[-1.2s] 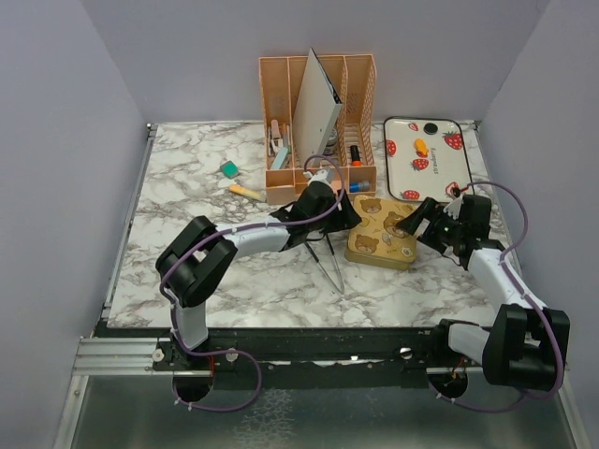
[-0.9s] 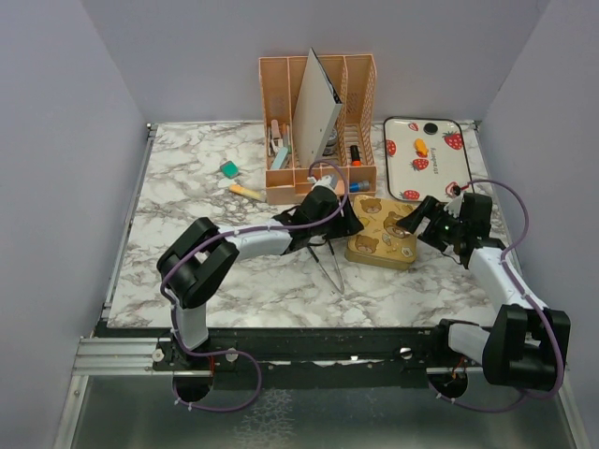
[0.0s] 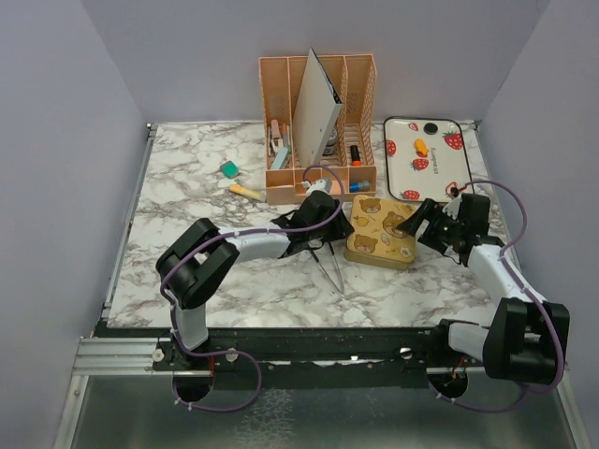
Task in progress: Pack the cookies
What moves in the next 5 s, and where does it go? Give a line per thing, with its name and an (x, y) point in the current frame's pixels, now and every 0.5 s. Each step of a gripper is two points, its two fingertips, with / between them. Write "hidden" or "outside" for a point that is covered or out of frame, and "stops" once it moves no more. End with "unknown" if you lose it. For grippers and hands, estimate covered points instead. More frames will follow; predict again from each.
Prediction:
yellow bear-print cookie tin: (382, 232) (377, 234) (371, 236) (365, 238) stops
robot's left gripper: (342, 230)/(351, 228) (337, 232)/(346, 230) (327, 240)/(336, 238) (324, 242)/(333, 240) (324, 242)/(333, 240) (320, 242)/(331, 240) (321, 210)/(334, 208) (323, 204)/(335, 203) (324, 207)/(335, 206) (325, 208)/(333, 207) (324, 212)/(331, 211)
robot's right gripper: (399, 227)/(418, 238) (397, 231)/(415, 242) (390, 240)/(404, 248) (394, 241)/(408, 248) (394, 257)/(402, 261) (394, 255)/(400, 259) (394, 212)/(406, 219) (389, 208)/(399, 213) (390, 210)/(397, 213) (388, 208)/(392, 210) (385, 210)/(395, 214)

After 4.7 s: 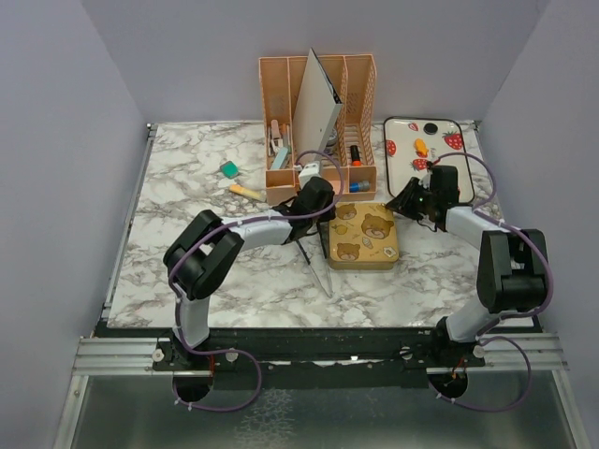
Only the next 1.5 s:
robot's left gripper: (325, 210)/(332, 209) (318, 215)/(330, 213) (284, 197)/(309, 194) (211, 207)/(245, 202)
robot's right gripper: (388, 207)/(392, 209) (386, 205)/(402, 213) (409, 193)/(437, 201) (449, 208)/(485, 217)

